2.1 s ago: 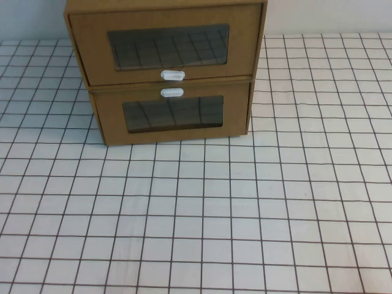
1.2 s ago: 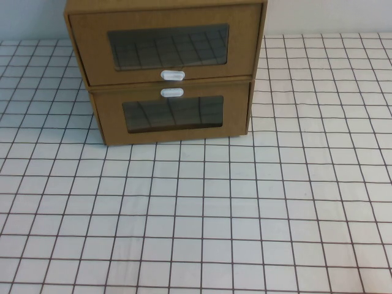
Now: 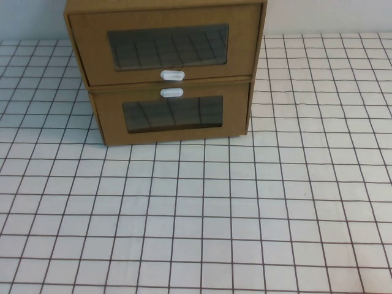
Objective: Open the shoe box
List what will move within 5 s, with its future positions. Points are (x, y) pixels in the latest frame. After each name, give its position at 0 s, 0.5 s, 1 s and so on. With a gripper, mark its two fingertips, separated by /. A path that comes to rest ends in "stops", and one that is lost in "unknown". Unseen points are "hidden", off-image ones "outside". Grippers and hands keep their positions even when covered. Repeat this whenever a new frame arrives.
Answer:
brown cardboard shoe box drawer with window: (167, 29) (167, 29) (167, 29) (167, 29) (167, 30) (168, 30) (168, 31) (168, 33) (169, 35) stops
right gripper: outside outside outside outside outside outside (203, 145)/(211, 132) (194, 129)/(202, 118) (183, 109)/(189, 100) (172, 89)/(177, 83) (172, 84)/(177, 77)

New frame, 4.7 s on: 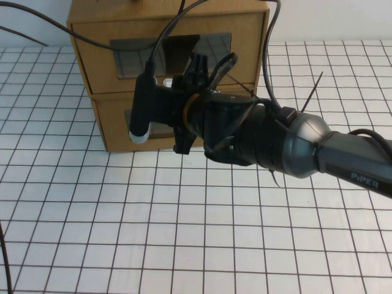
brown cardboard shoe box drawer with window: (170, 38) (170, 38) (170, 38) (167, 37) (169, 44) (172, 52) stops
right gripper: (173, 85)/(178, 78) (171, 83)/(176, 77) (171, 82)/(178, 76) (167, 80)/(173, 73) (171, 97)/(177, 91) (176, 114)/(182, 109) (193, 135)/(203, 125) (181, 99)/(189, 89) (177, 101)/(184, 93) (173, 104)/(179, 97) (177, 103)/(183, 96)

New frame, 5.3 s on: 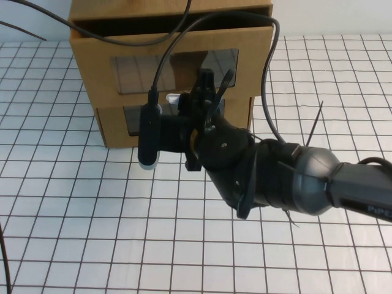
brown cardboard shoe box drawer with window: (172, 49) (171, 42) (171, 50) (177, 81) (181, 100) stops
left gripper: outside outside outside outside outside outside outside outside outside (9, 226)/(17, 232) (23, 238)/(32, 244)
right gripper: (179, 102)/(184, 96) (173, 92)/(179, 86) (176, 107)/(182, 100) (191, 158)/(201, 154) (228, 182)/(242, 175) (269, 171)/(287, 158) outside outside outside outside outside

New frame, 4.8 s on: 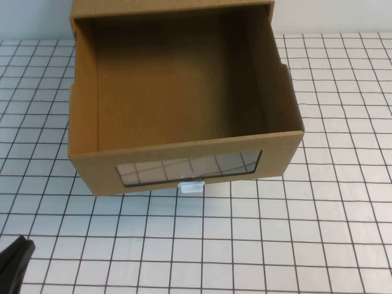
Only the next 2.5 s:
left gripper: (21, 237)/(31, 243) (24, 240)/(34, 245) (28, 243)/(37, 248) (28, 243)/(37, 248) (28, 243)/(37, 248) outside

